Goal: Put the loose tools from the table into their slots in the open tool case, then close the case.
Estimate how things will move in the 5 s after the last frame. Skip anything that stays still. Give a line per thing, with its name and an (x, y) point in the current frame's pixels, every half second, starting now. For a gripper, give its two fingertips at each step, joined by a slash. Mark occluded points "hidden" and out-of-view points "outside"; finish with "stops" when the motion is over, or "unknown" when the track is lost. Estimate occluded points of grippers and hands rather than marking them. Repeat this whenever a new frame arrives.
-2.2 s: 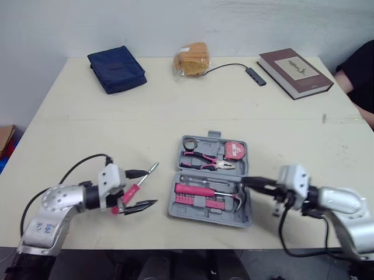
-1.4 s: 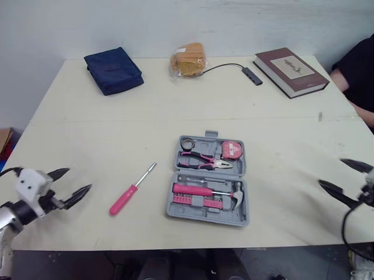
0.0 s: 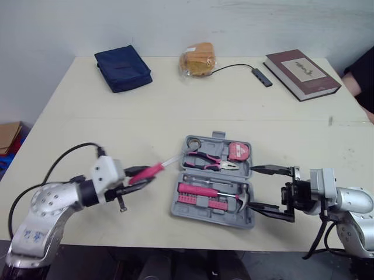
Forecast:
pink-handled screwdriver: (155, 169) (213, 202) (210, 211) (208, 213) (206, 213) (206, 213) (206, 213) (206, 213) (206, 213) (206, 206) (205, 198)
grey plastic tool case: (212, 181) (212, 181) (212, 181) (212, 181) (212, 181) (212, 181) (212, 181) (212, 181) (212, 181) (211, 175) (210, 169)
left gripper: (152, 167)/(155, 177) (197, 193)/(196, 206) (202, 199)/(200, 216) (207, 201)/(205, 211) (210, 202)/(209, 206) (211, 208)/(209, 211) (207, 204)/(205, 207) (168, 167)/(168, 170) (175, 168)/(175, 171) (168, 160)/(174, 166) (158, 148)/(171, 161)
right gripper: (250, 169)/(246, 204) (260, 177)/(257, 211) (263, 182)/(258, 216) (263, 183)/(257, 216) (262, 183)/(254, 215) (263, 184)/(254, 215) (266, 180)/(254, 209) (277, 180)/(269, 191) (251, 179)/(249, 183) (253, 170)/(248, 177) (263, 158)/(250, 170)

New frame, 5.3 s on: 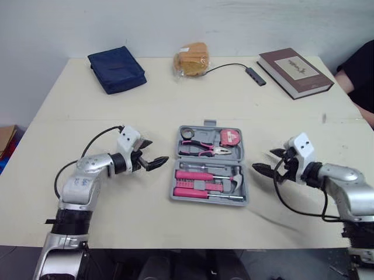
grey plastic tool case: (209, 164) (209, 164) (209, 164) (209, 163) (207, 156) (206, 169) (204, 182) (204, 185) (204, 185) (206, 179) (207, 175)
left gripper: (153, 142)/(169, 157) (174, 138)/(176, 141) (183, 142)/(179, 146) (183, 142)/(179, 149) (181, 135)/(179, 142) (148, 146)/(154, 160) (115, 158)/(128, 178) (143, 155)/(146, 161) (175, 155)/(175, 157) (177, 166)/(177, 168) (173, 162)/(173, 165)
right gripper: (269, 150)/(252, 166) (240, 141)/(238, 143) (238, 146)/(235, 150) (236, 144)/(235, 148) (238, 140)/(241, 147) (257, 153)/(251, 167) (277, 165)/(262, 187) (253, 211)/(249, 218) (233, 216)/(232, 219) (237, 186)/(237, 189) (252, 168)/(251, 171)

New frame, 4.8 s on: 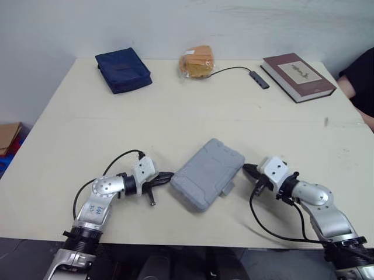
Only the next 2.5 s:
grey plastic tool case: (207, 175) (207, 175) (207, 175) (202, 174) (199, 174) (198, 174)
left gripper: (174, 173)/(174, 176) (186, 161)/(186, 163) (219, 172)/(219, 175) (216, 170)/(215, 173) (212, 169)/(212, 171) (210, 167)/(209, 170)
right gripper: (243, 165)/(243, 167) (250, 176)/(249, 178) (232, 190)/(231, 192) (224, 185)/(223, 187) (224, 181)/(223, 183) (227, 178)/(227, 181)

